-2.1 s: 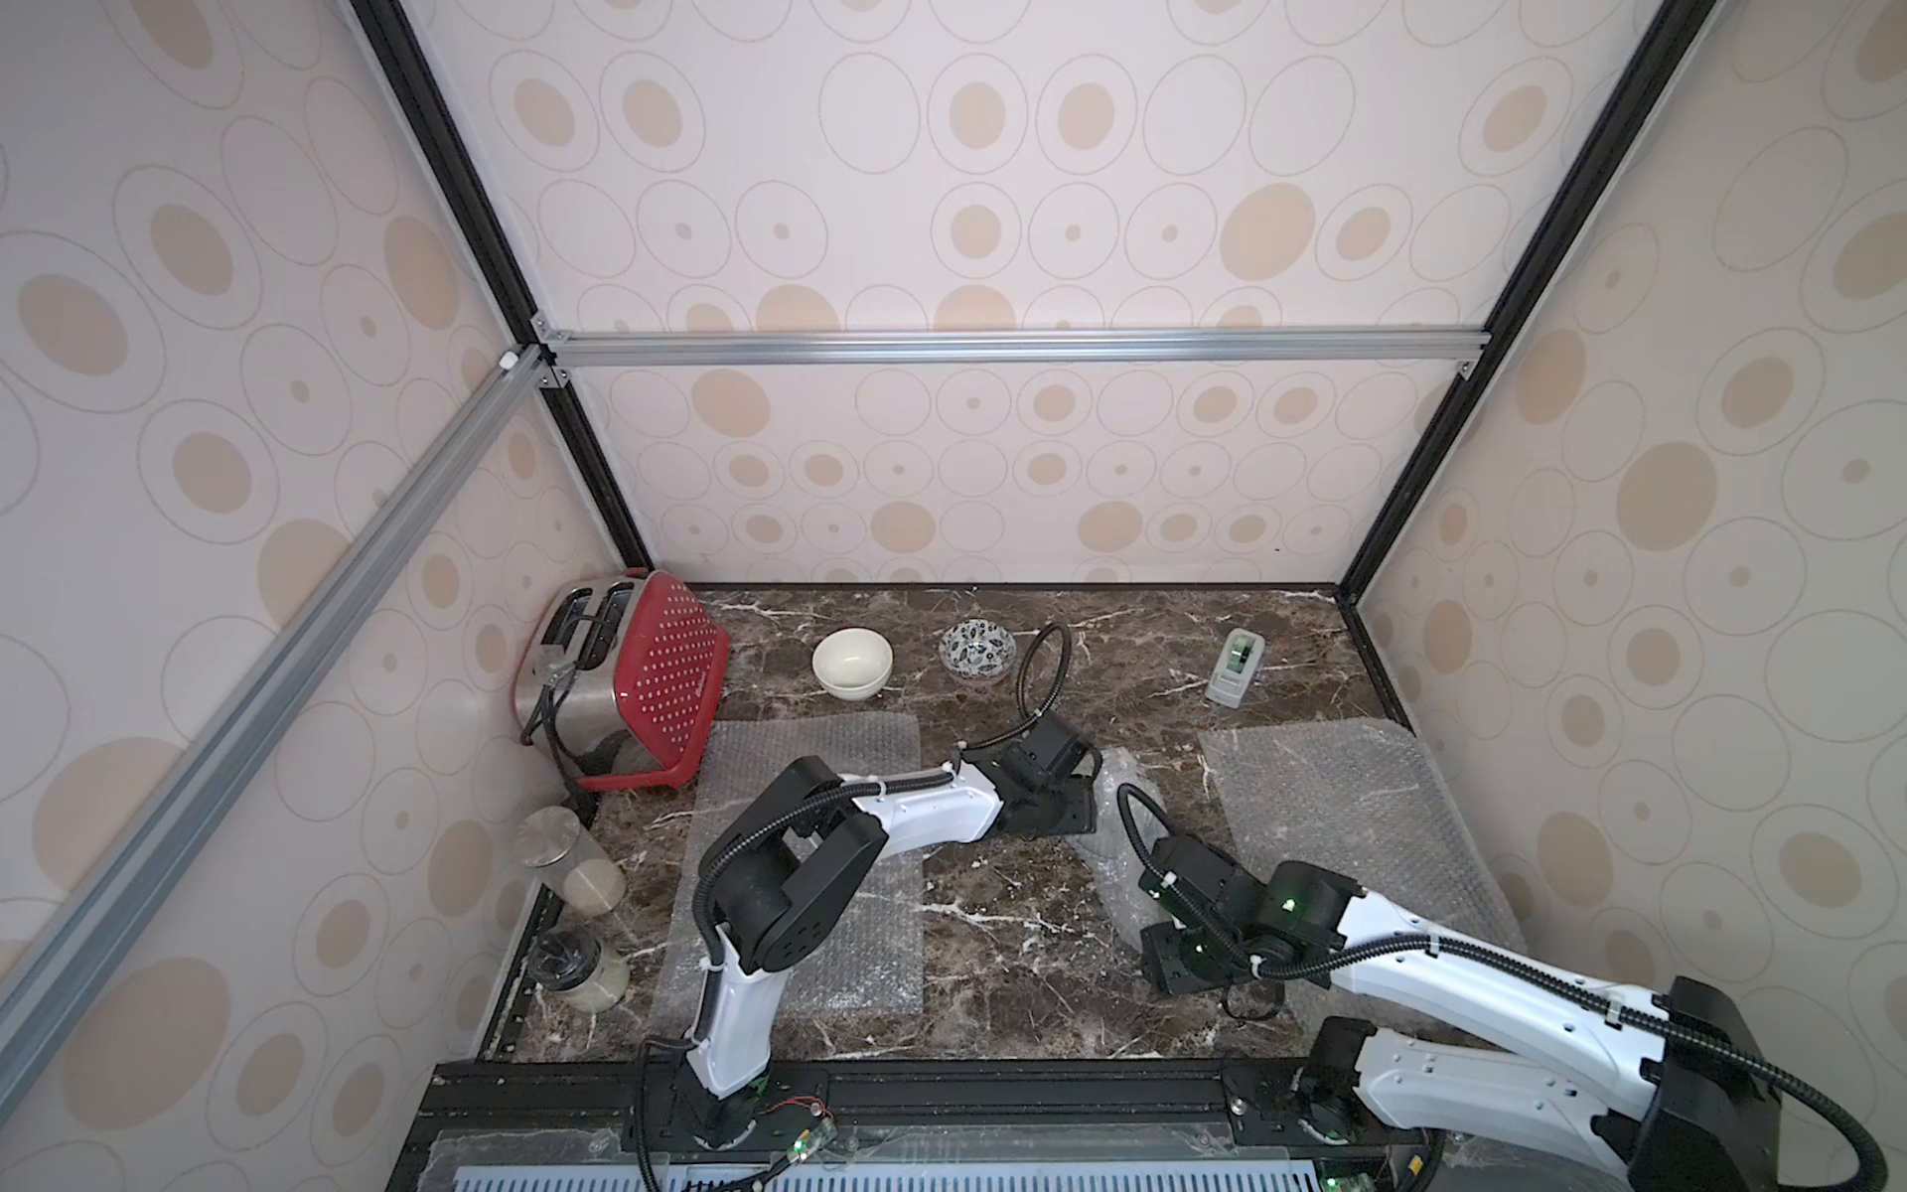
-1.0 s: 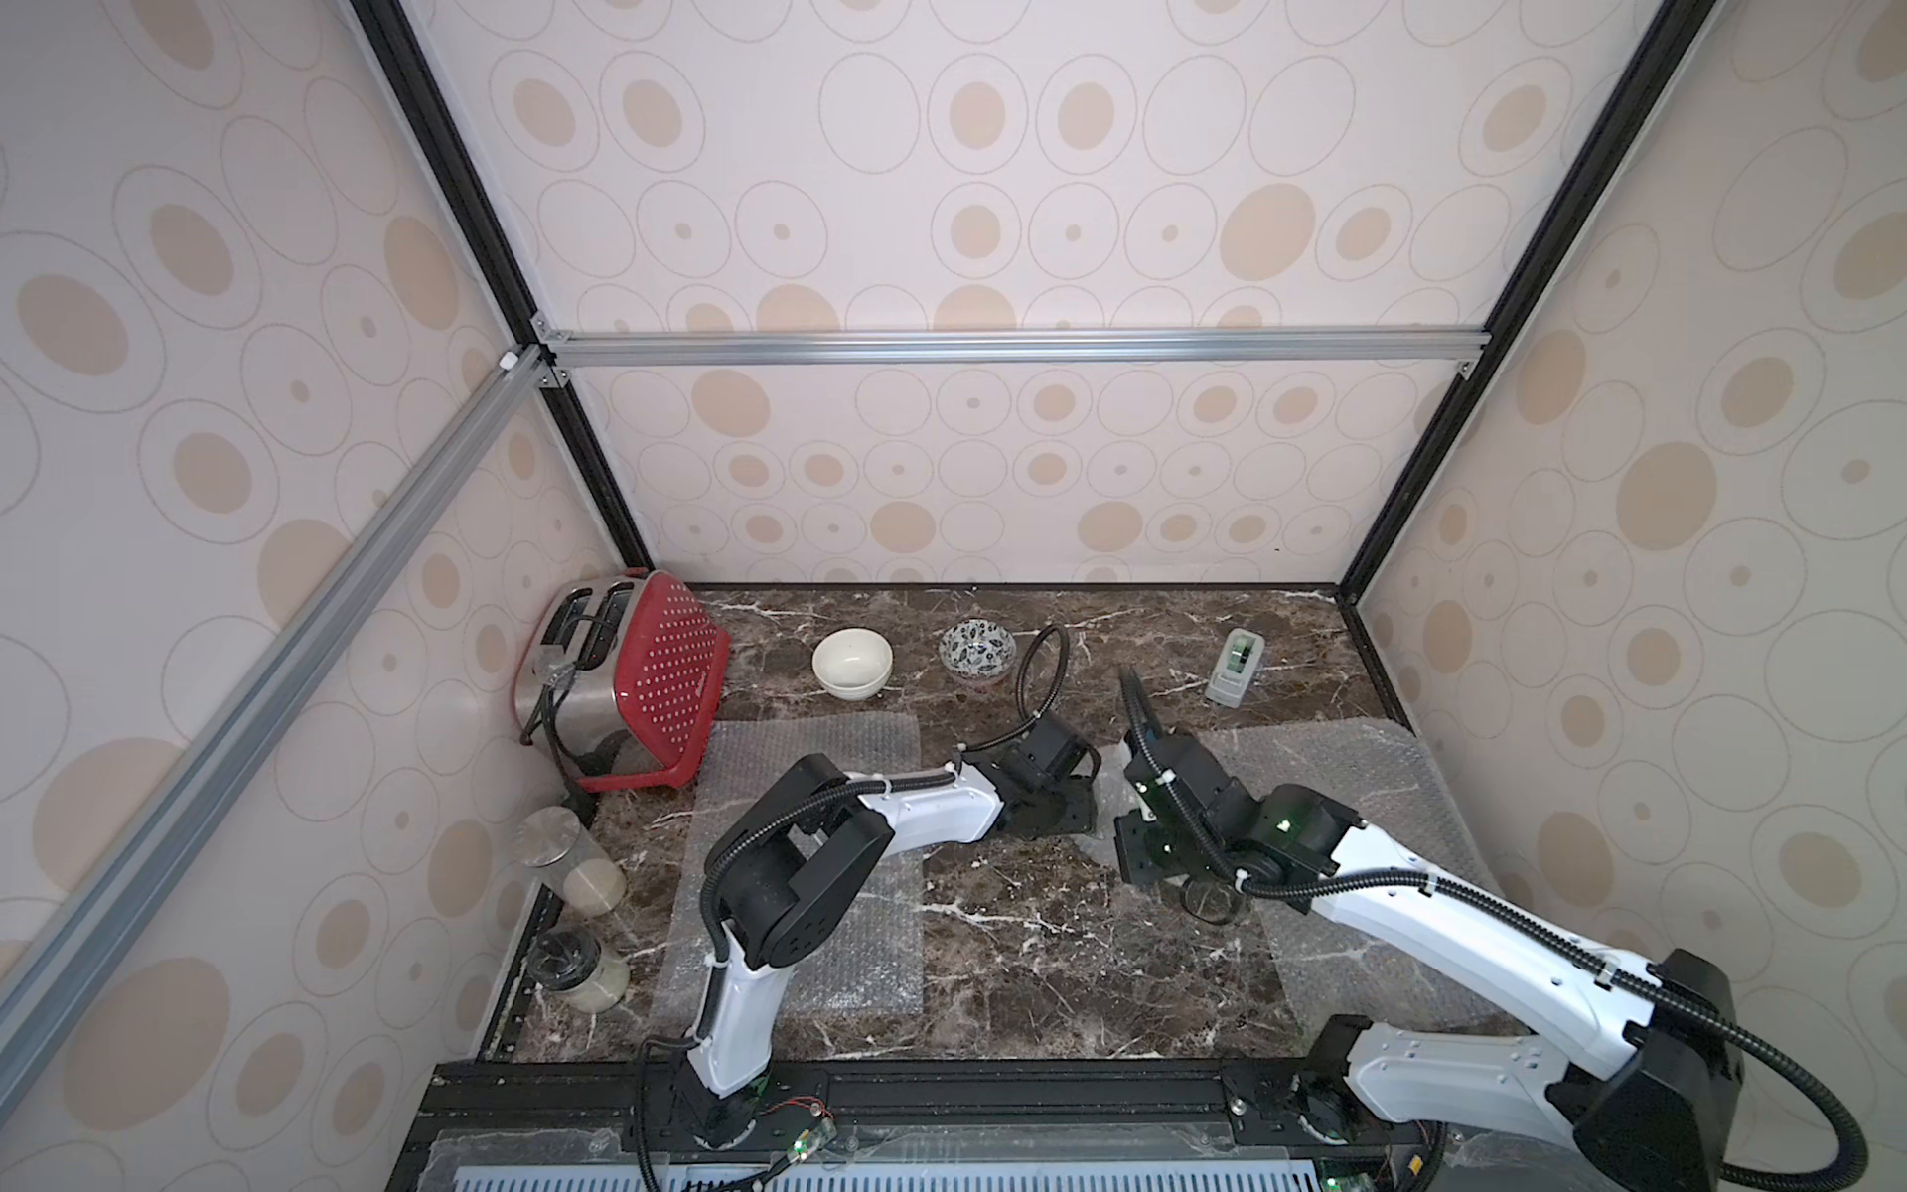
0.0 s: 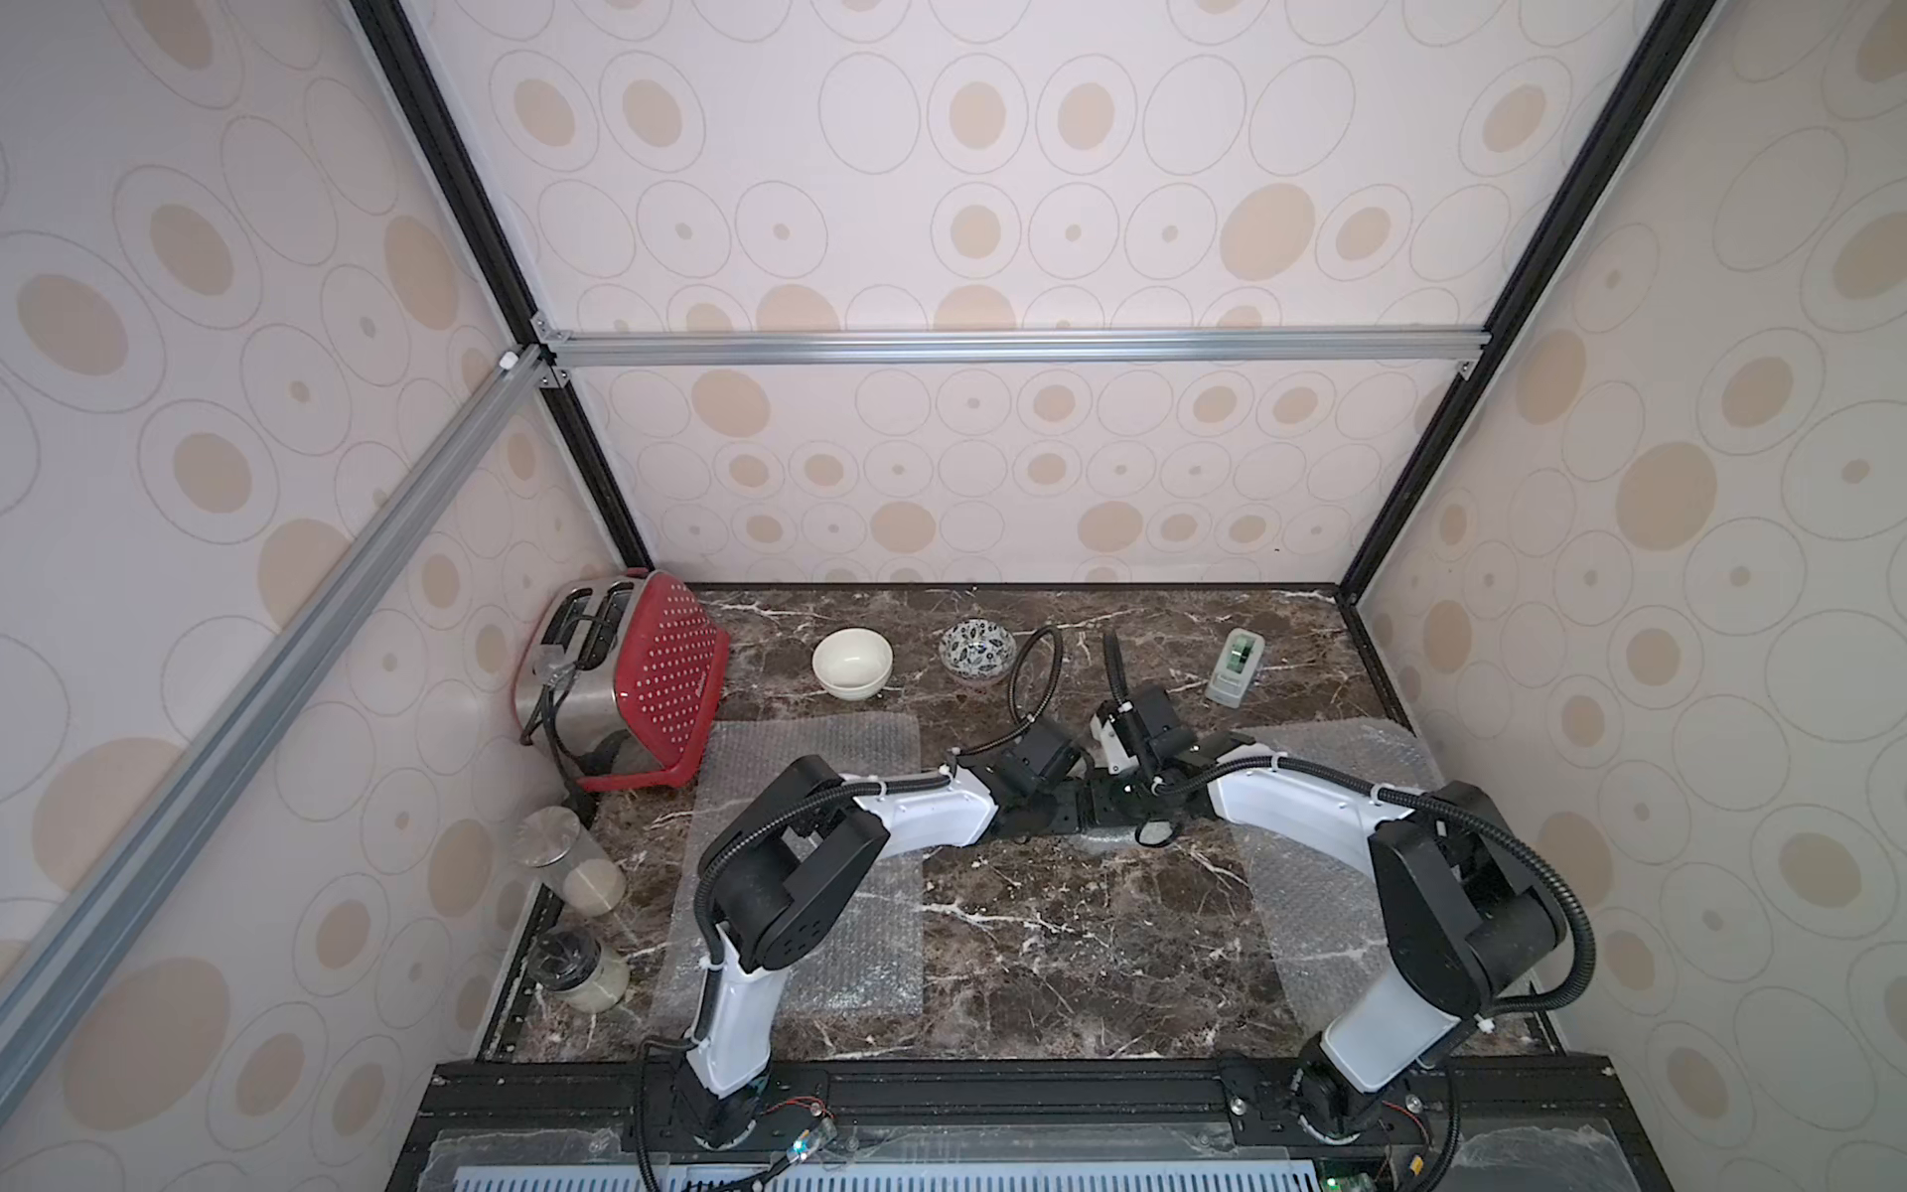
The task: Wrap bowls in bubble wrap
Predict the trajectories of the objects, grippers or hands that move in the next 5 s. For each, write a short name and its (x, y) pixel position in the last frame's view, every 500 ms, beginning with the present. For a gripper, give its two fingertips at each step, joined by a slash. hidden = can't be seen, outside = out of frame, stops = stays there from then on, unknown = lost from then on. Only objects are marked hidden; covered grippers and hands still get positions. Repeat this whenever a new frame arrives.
robot's right gripper: (1093, 808)/(1094, 808) (1094, 816)/(1095, 816) (1094, 818)/(1096, 818) (1102, 810)/(1134, 812) (1101, 747)/(1134, 749) (1121, 782)/(1128, 782) (1121, 788)/(1129, 788) (1102, 764)/(1132, 763) (1118, 780)/(1120, 780) (1110, 825)/(1112, 824) (1104, 820)/(1106, 820)

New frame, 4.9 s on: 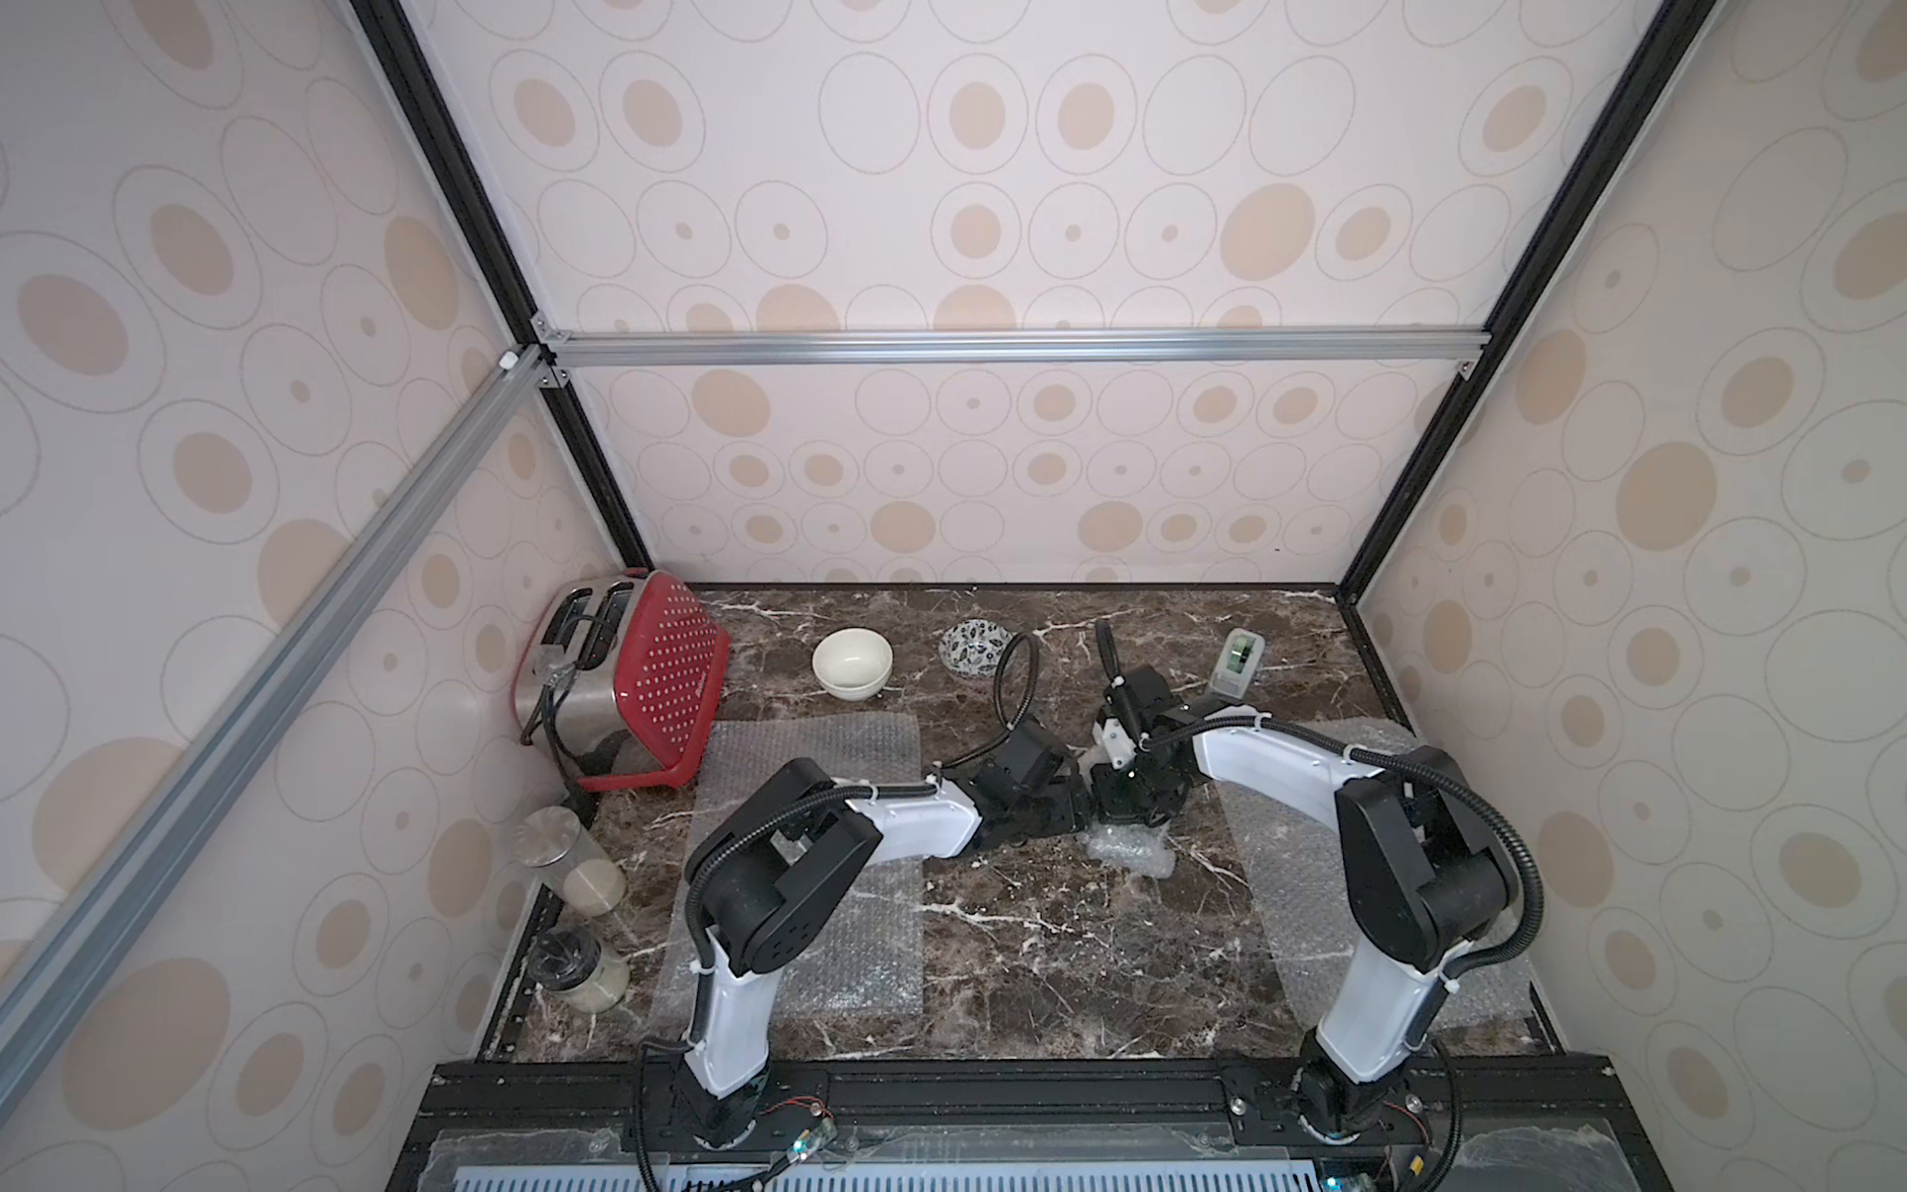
robot's right gripper: (1104, 820)/(1106, 820) (1101, 818)/(1102, 818) (1104, 812)/(1106, 812) (1106, 797)/(1118, 799) (1109, 808)/(1112, 809) (1106, 809)/(1110, 810) (1102, 808)/(1116, 811) (1119, 786)/(1143, 787) (1101, 796)/(1127, 790) (1109, 813)/(1124, 810) (1131, 793)/(1132, 793)

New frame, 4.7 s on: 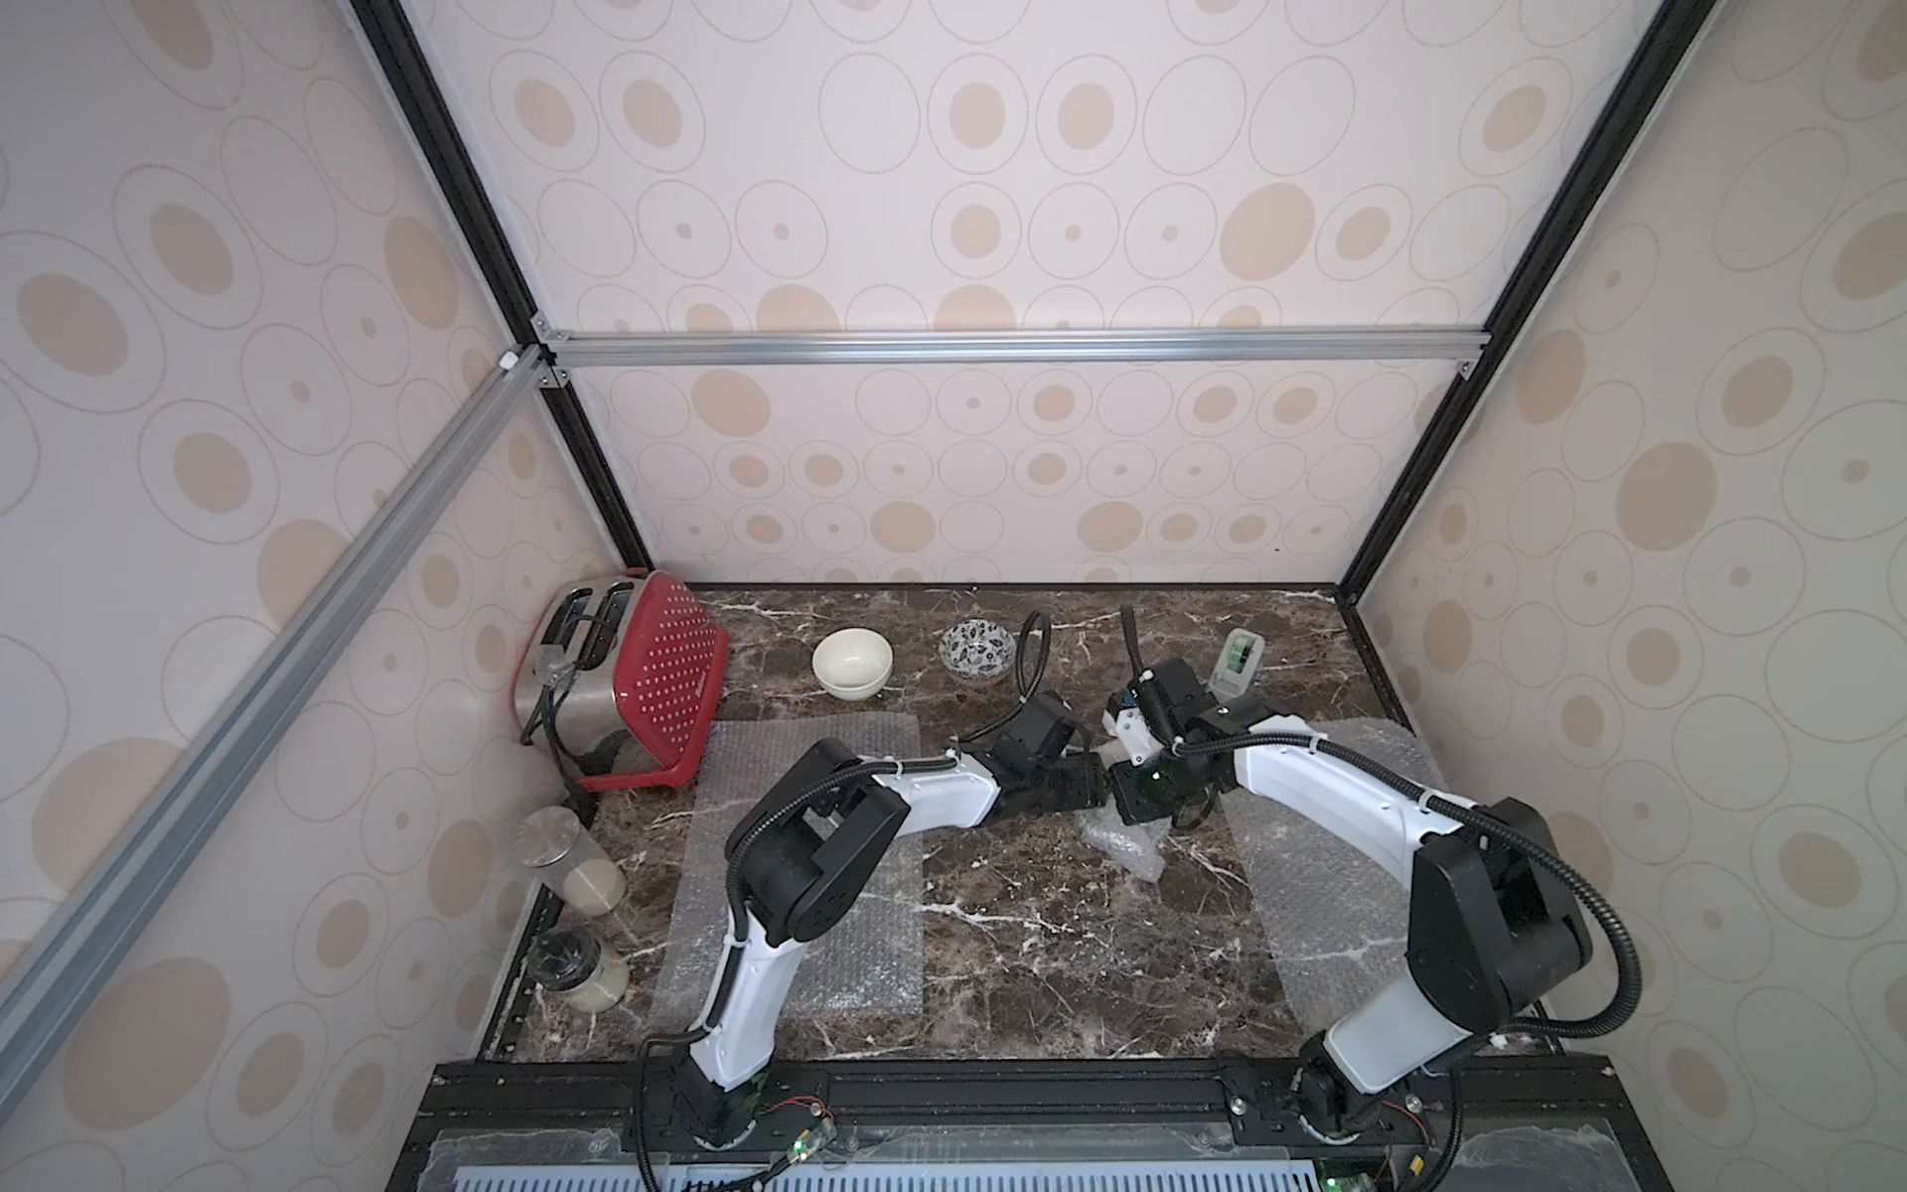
robot's right gripper: (1122, 809)/(1124, 808) (1123, 793)/(1125, 793) (1124, 792)/(1126, 792) (1124, 793)/(1125, 793) (1129, 789)/(1146, 788) (1124, 790)/(1134, 789) (1126, 811)/(1133, 811) (1125, 810)/(1132, 810) (1133, 789)/(1147, 790) (1216, 705)/(1233, 717) (1235, 650)/(1247, 663)

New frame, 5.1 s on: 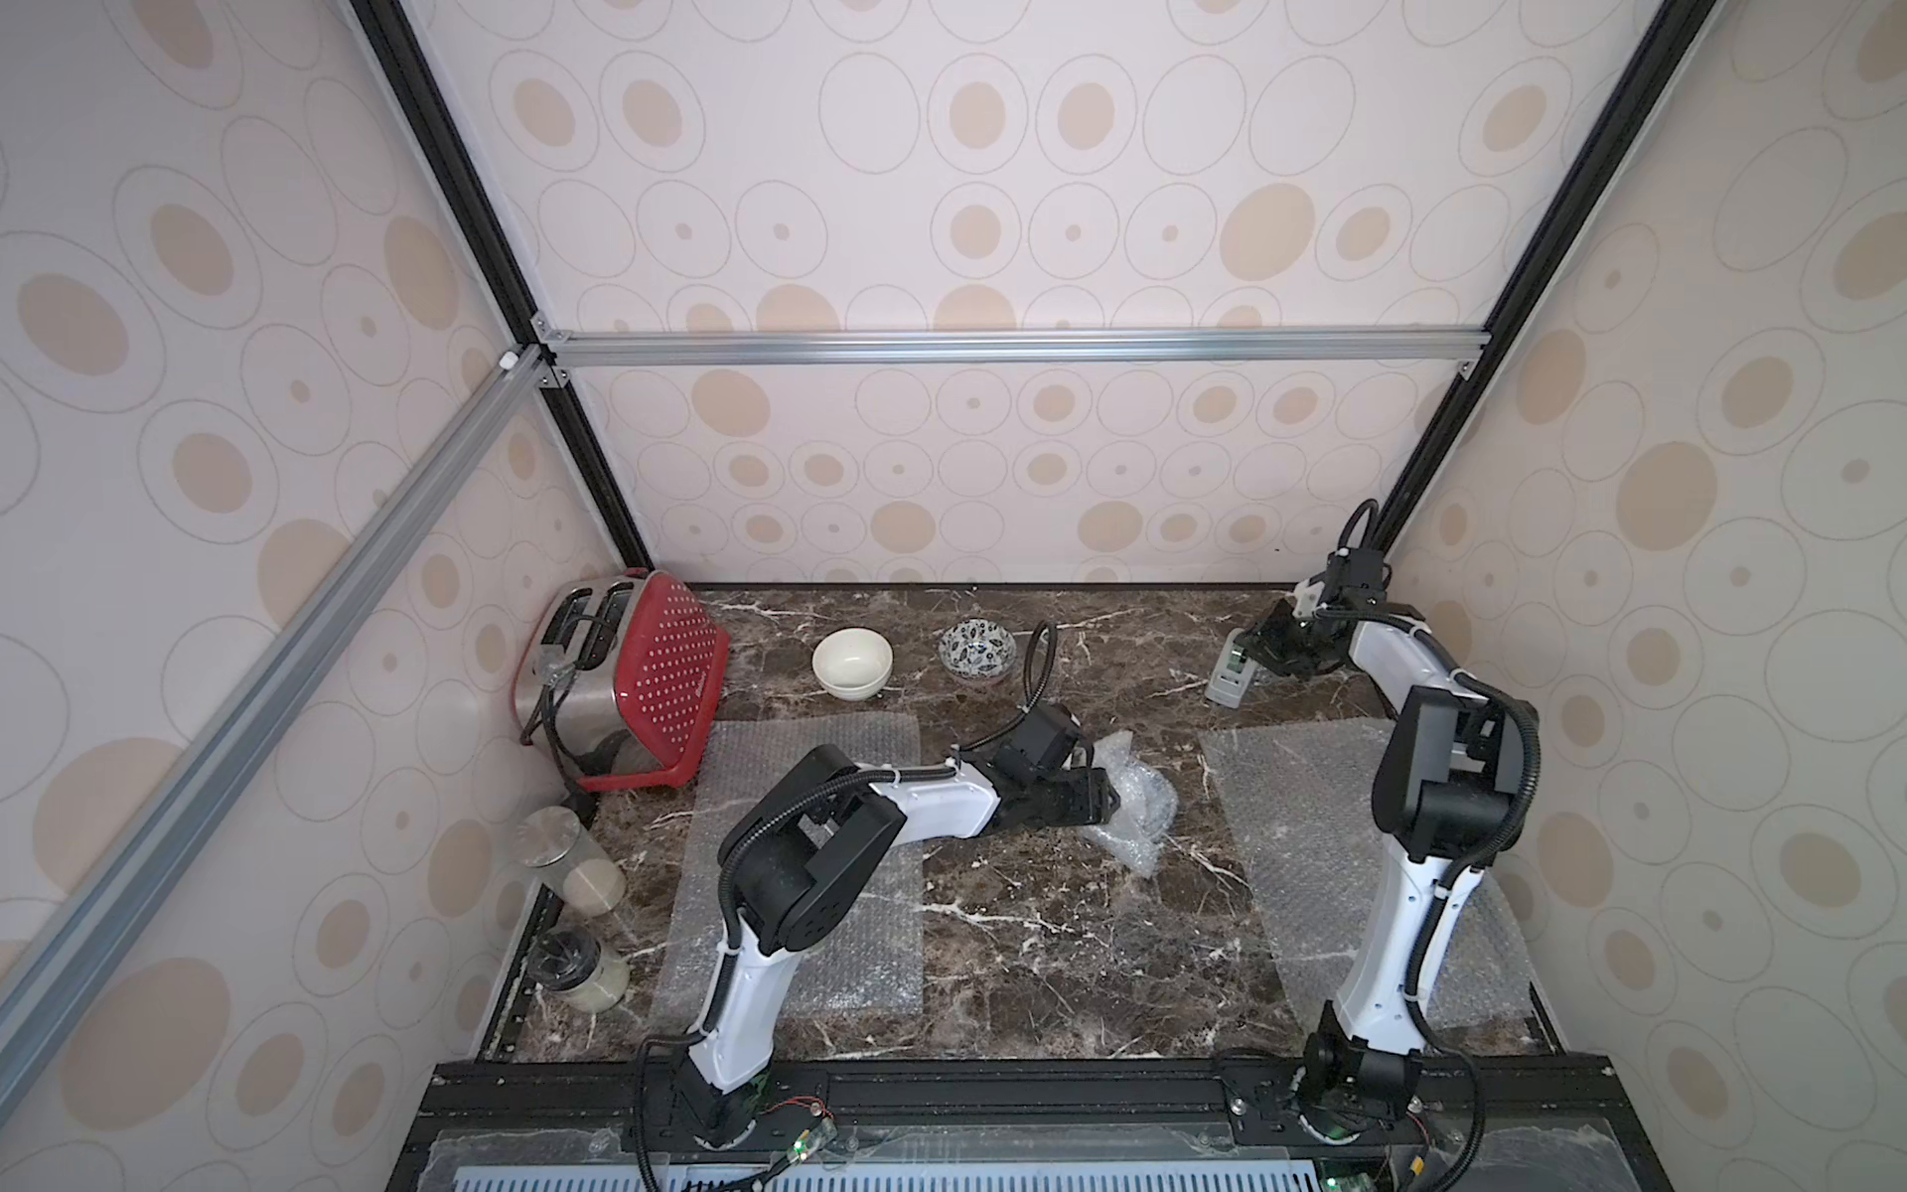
robot's right gripper: (1236, 641)/(1247, 653) (1229, 658)/(1241, 670) (1225, 665)/(1233, 674) (1225, 669)/(1226, 670) (1229, 670)/(1229, 671) (1221, 701)/(1222, 702) (1210, 708)/(1210, 709) (1221, 718)/(1221, 718) (1217, 725)/(1218, 726) (1228, 682)/(1230, 685) (1162, 718)/(1164, 720)

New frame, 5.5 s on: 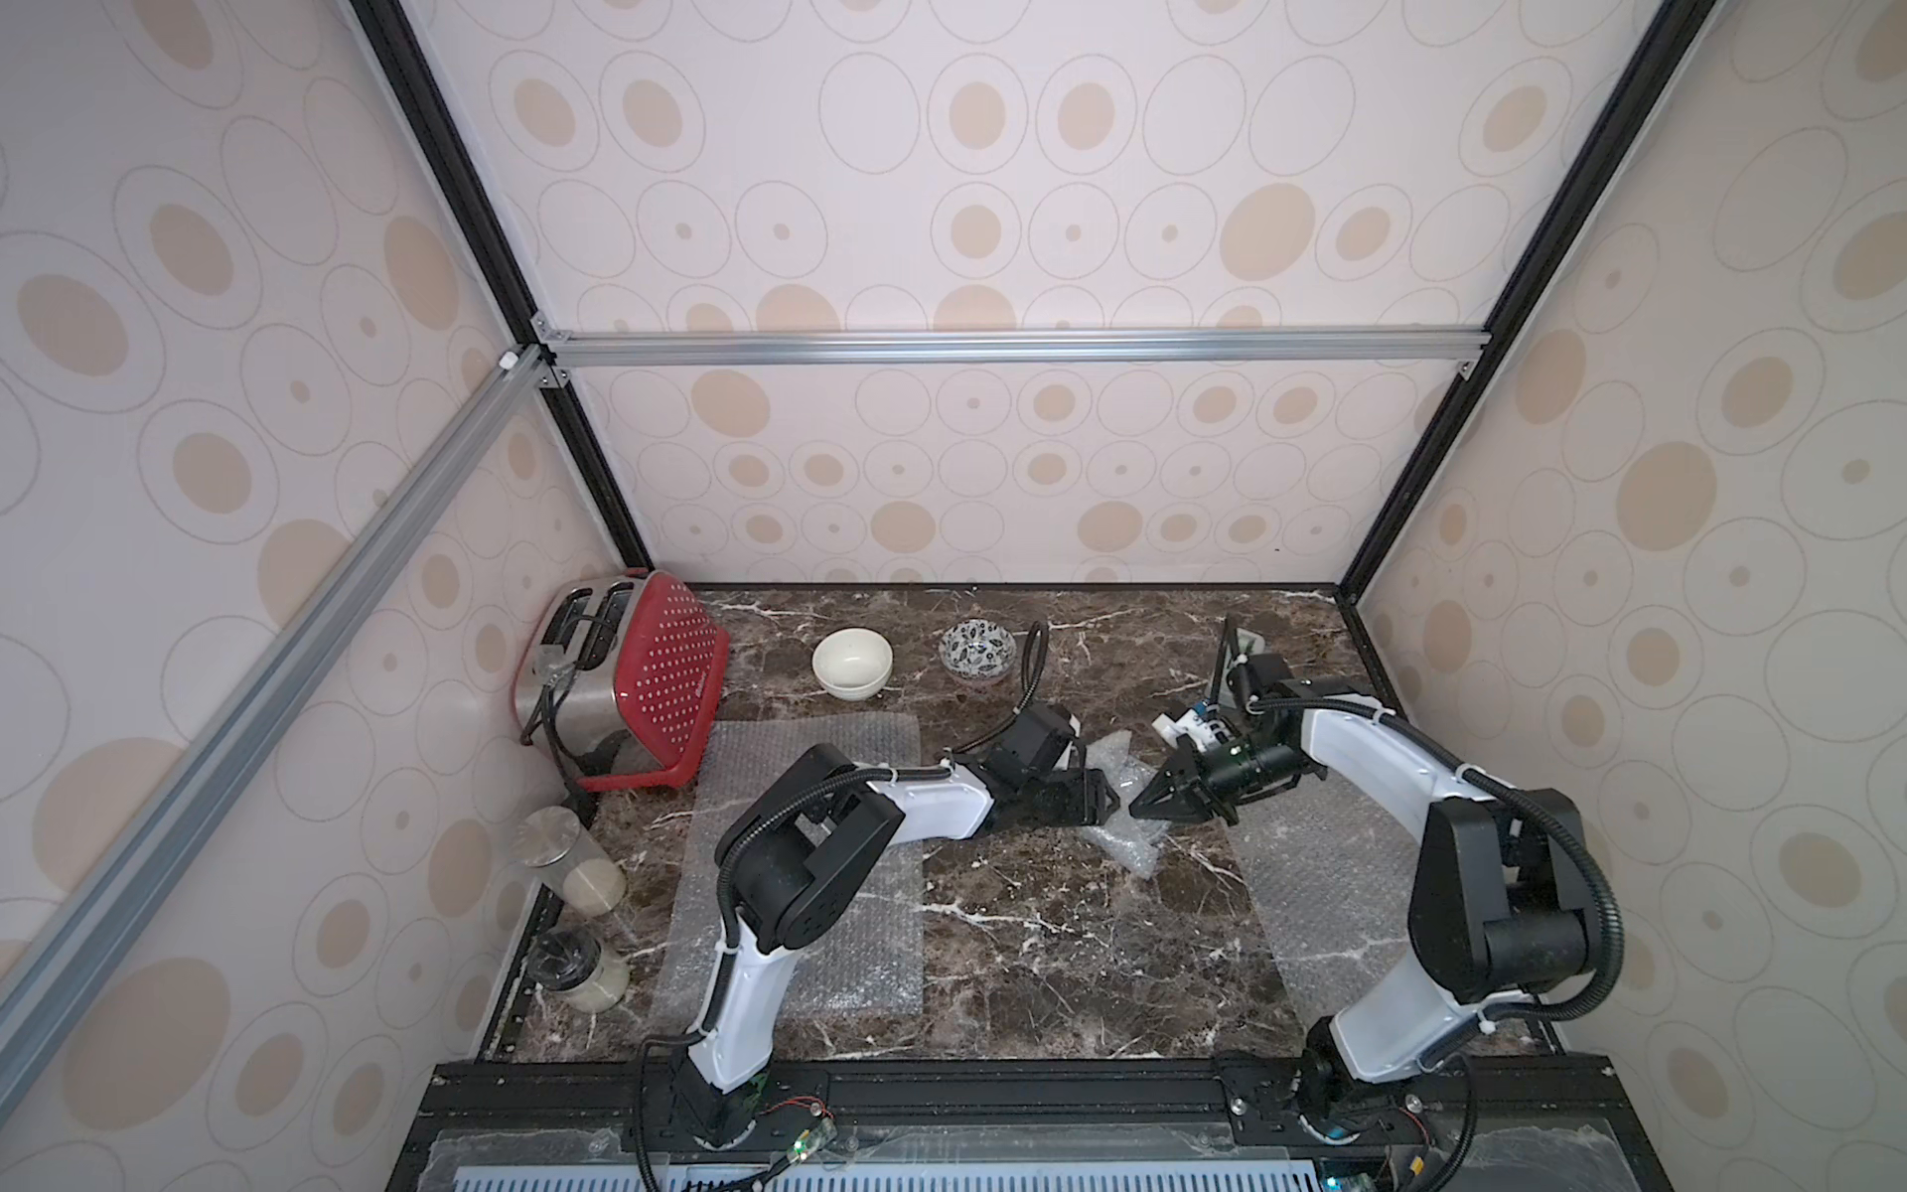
robot's left gripper: (1073, 805)/(1115, 802) (1074, 805)/(1115, 803) (1073, 805)/(1115, 803) (1074, 805)/(1115, 803) (1074, 804)/(1116, 803) (1065, 794)/(1106, 801) (1070, 779)/(1108, 794) (1075, 779)/(1112, 794) (1074, 779)/(1111, 795) (1071, 768)/(1110, 784) (1073, 761)/(1117, 785)

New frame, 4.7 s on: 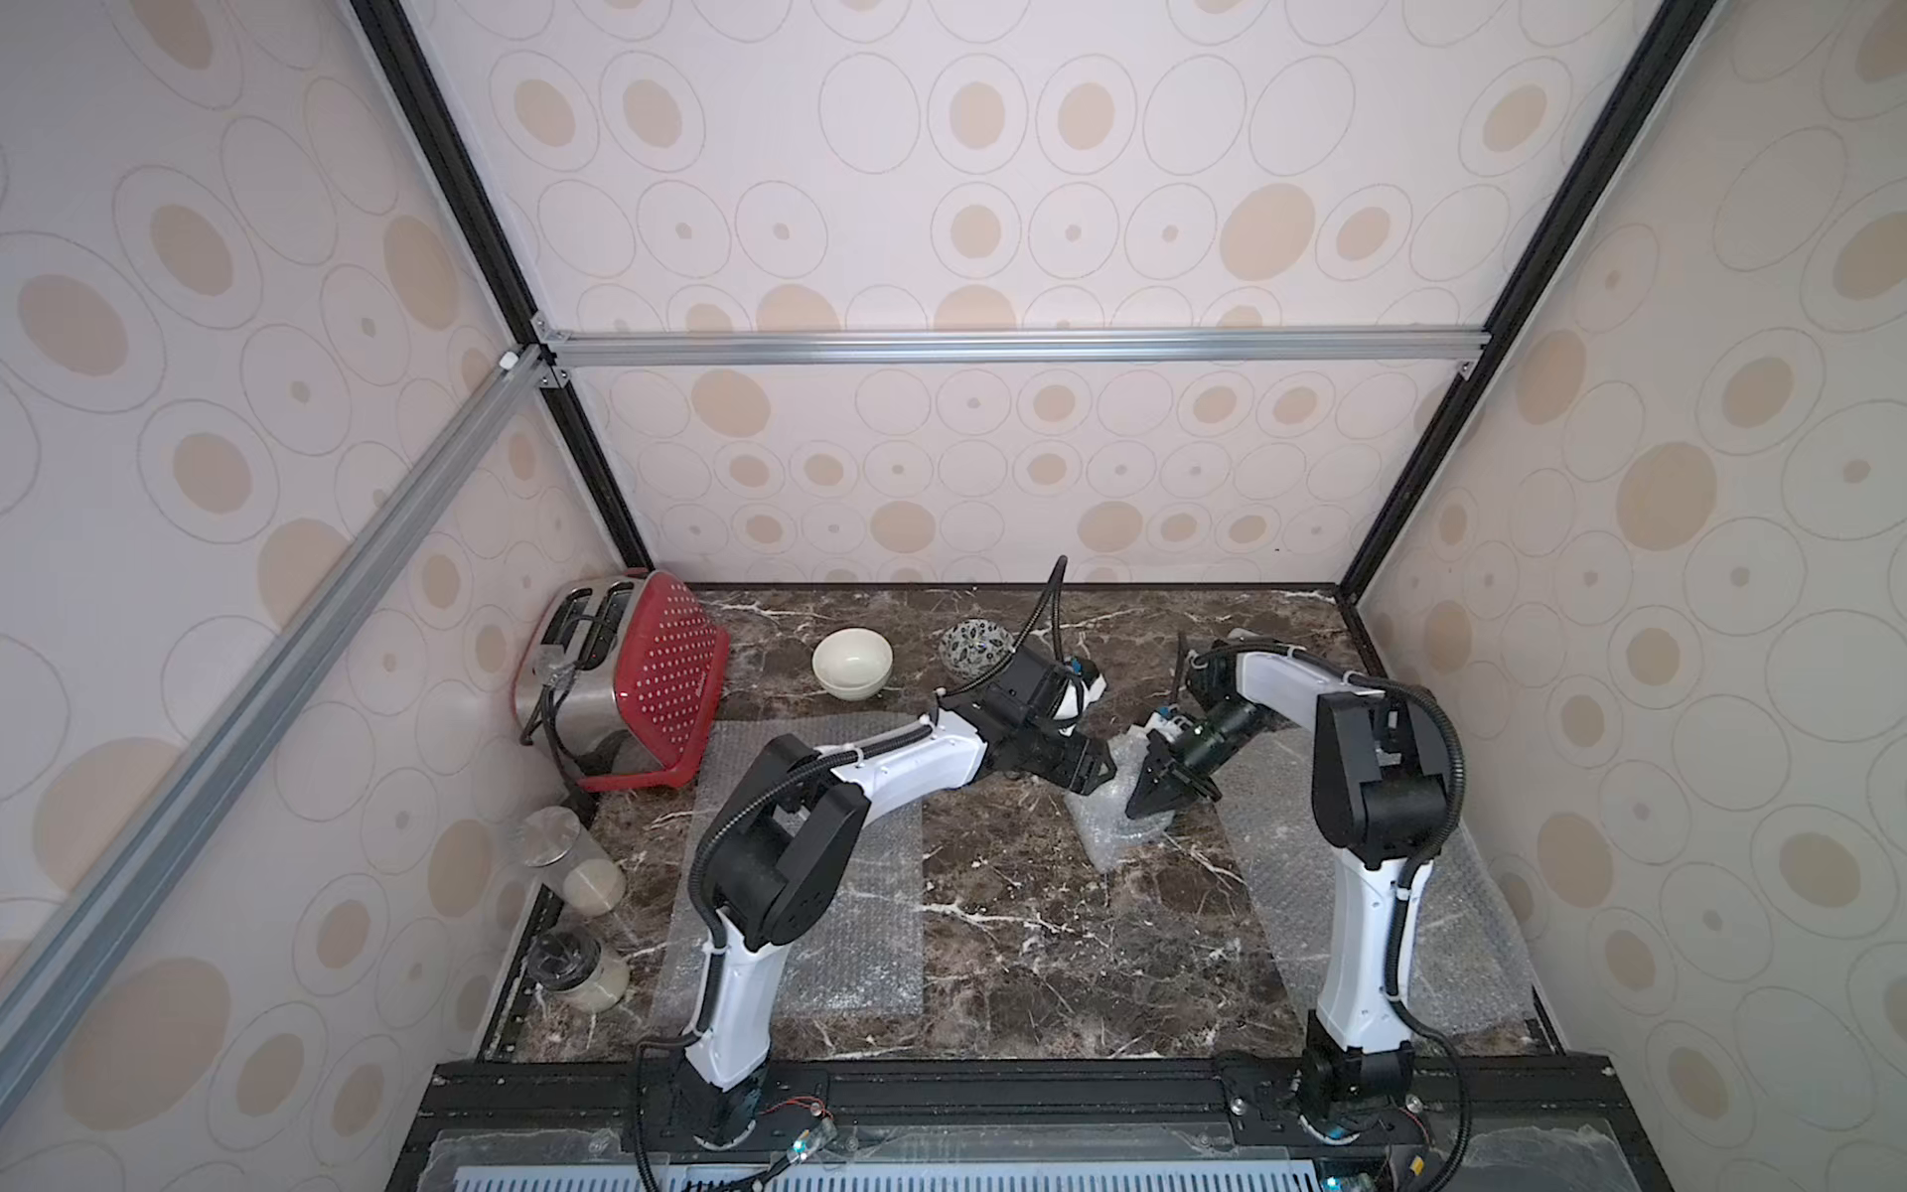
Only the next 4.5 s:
robot's left gripper: (1072, 754)/(1112, 772) (1077, 778)/(1121, 806) (1087, 782)/(1133, 813) (1089, 768)/(1136, 795) stops

